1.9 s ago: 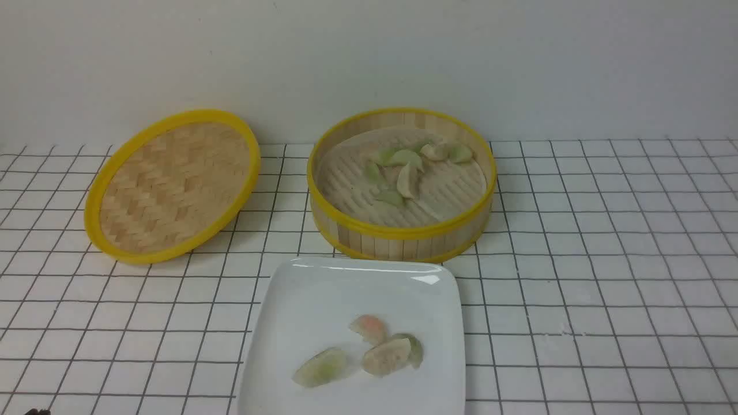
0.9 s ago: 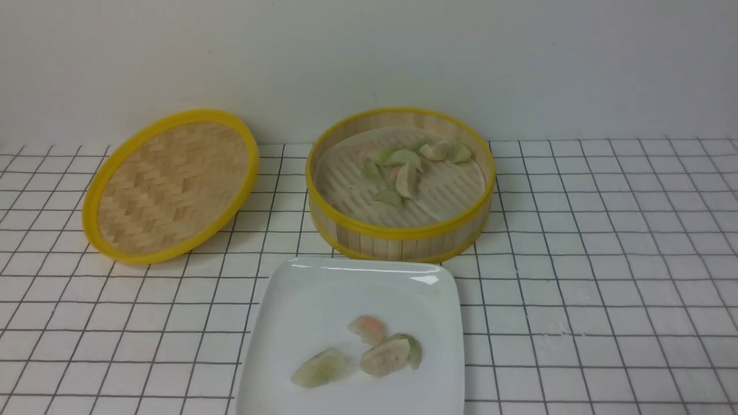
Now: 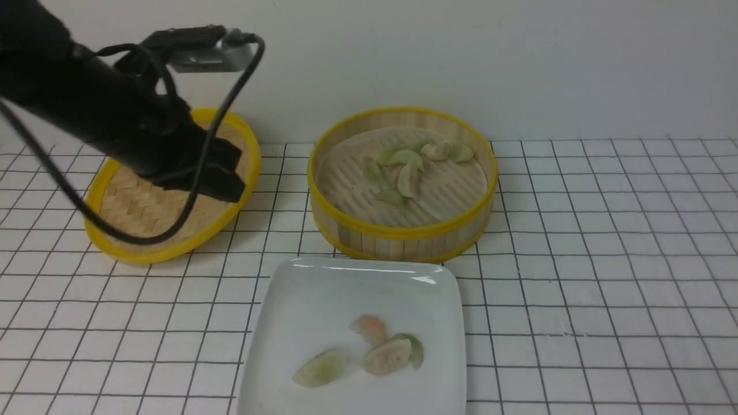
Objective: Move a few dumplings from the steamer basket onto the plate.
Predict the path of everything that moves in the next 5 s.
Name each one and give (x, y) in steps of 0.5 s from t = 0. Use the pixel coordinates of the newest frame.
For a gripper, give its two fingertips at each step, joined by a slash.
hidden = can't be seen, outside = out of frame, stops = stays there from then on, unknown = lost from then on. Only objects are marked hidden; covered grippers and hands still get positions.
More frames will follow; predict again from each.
green dumpling: (390, 197) (390, 197) (390, 197) hidden hidden hidden (318, 306) (304, 325) stops
robot's left gripper: (241, 191)/(241, 191) (372, 168)/(372, 168) (392, 178)/(404, 190) (381, 189)/(396, 208) (383, 180)/(388, 185) (342, 156)/(350, 161) (301, 310)/(317, 319) (299, 264)/(308, 268) (230, 239)/(230, 239) (171, 254)/(171, 254) (167, 253)/(167, 253)
robot's right gripper: outside outside outside outside outside outside (679, 232)/(679, 232) (533, 137)/(535, 136) (422, 162)/(448, 154) (409, 185)/(427, 180) (432, 161)/(447, 159)

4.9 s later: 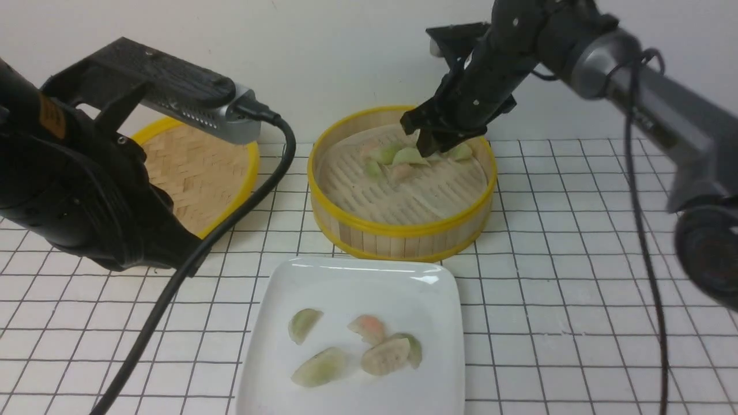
green dumpling: (411, 157) (411, 157) (411, 157) (408, 157) (408, 151) (409, 141) (419, 152) (381, 222) (354, 273) stops
robot's left gripper: (169, 253)/(169, 253) (165, 251)/(165, 251) (166, 252)/(166, 252) (166, 252)/(166, 252) (165, 252)/(165, 252) (159, 249)/(159, 249) (157, 248)/(157, 248) (156, 247)/(156, 247) (156, 247)/(156, 247) (172, 251)/(172, 251) (147, 216)/(147, 216)
robot's right gripper: (424, 149)/(437, 146) (402, 315)/(418, 306) (403, 185)/(439, 165) (417, 162)/(442, 147) (414, 165)/(421, 161) (429, 153)/(437, 149) (438, 167)/(447, 163) (369, 296)/(383, 289) (429, 246)/(438, 241) (710, 227)/(710, 227) outside

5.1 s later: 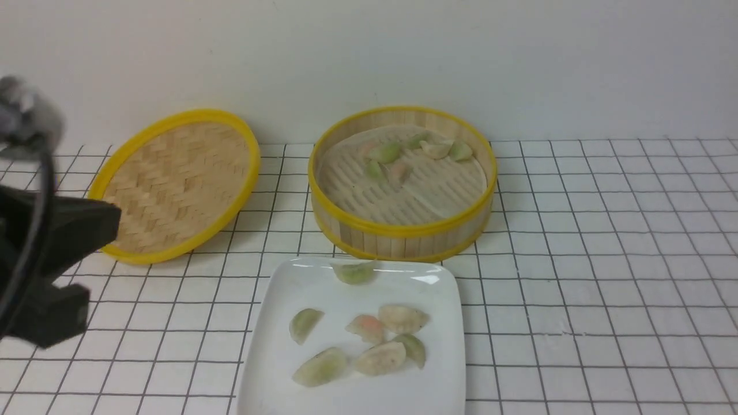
robot's left gripper: (115, 226)/(115, 226) (41, 306)/(41, 306) (40, 328)/(40, 328) outside stops

